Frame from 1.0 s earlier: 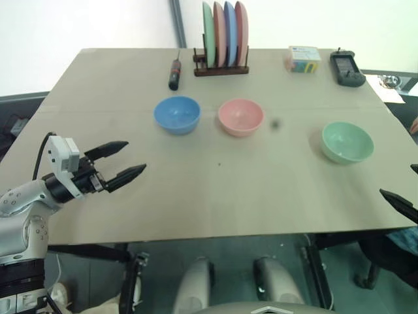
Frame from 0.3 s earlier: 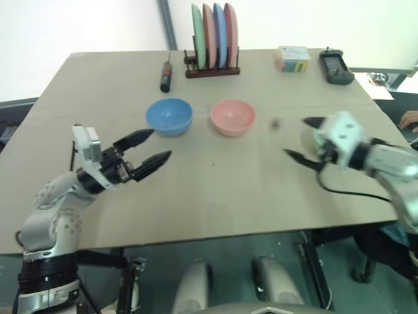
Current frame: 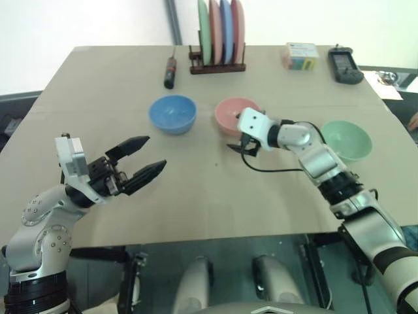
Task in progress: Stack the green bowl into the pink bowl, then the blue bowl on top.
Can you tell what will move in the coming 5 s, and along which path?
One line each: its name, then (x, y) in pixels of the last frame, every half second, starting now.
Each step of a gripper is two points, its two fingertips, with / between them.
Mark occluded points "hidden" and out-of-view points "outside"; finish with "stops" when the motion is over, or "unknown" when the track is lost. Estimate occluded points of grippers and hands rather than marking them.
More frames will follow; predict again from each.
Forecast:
pink bowl: (238, 116) (240, 113) (239, 145) (242, 148) (240, 148) (242, 147) (241, 148) (243, 148) (240, 148) (237, 148) (241, 148)
green bowl: (346, 141) (343, 140) (343, 140) (347, 141) (344, 140) (347, 139) (345, 139) (347, 140) (335, 133) (279, 115) (241, 142)
left gripper: (150, 137)/(167, 161) (135, 147)/(156, 171) (137, 139)/(160, 160) (144, 119)/(170, 139) (171, 111)/(189, 129) (173, 105)/(184, 127) (180, 114)/(206, 133) (204, 114)/(216, 143) (205, 112)/(216, 144) (191, 127)/(202, 156) (172, 124)/(187, 150)
right gripper: (236, 116)/(226, 145) (237, 123)/(229, 135) (234, 161)/(230, 169) (240, 132)/(231, 163) (261, 120)/(242, 151) (274, 117)/(252, 148) (310, 122)/(286, 146) (332, 131)/(311, 150) (320, 133)/(309, 143) (267, 128)/(259, 137) (238, 135)/(227, 157)

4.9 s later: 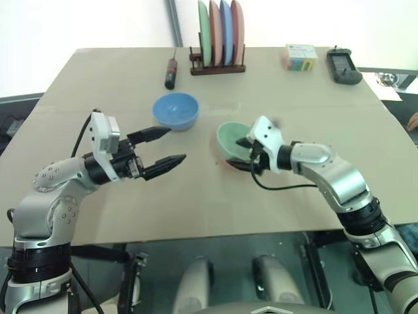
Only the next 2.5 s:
green bowl: (240, 142) (244, 143) (243, 143) (243, 143) (248, 142) (250, 141)
blue bowl: (176, 111) (177, 111) (178, 106) (181, 100) (224, 121) (250, 133)
left gripper: (171, 129)/(186, 156) (174, 107)/(192, 127) (173, 102)/(187, 123) (172, 96)/(183, 118) (219, 120)/(221, 140) (246, 130)/(244, 153)
right gripper: (235, 141)/(226, 161) (250, 111)/(233, 140) (267, 111)/(247, 140) (286, 113)/(264, 142) (318, 125)/(291, 154) (336, 133)/(308, 162)

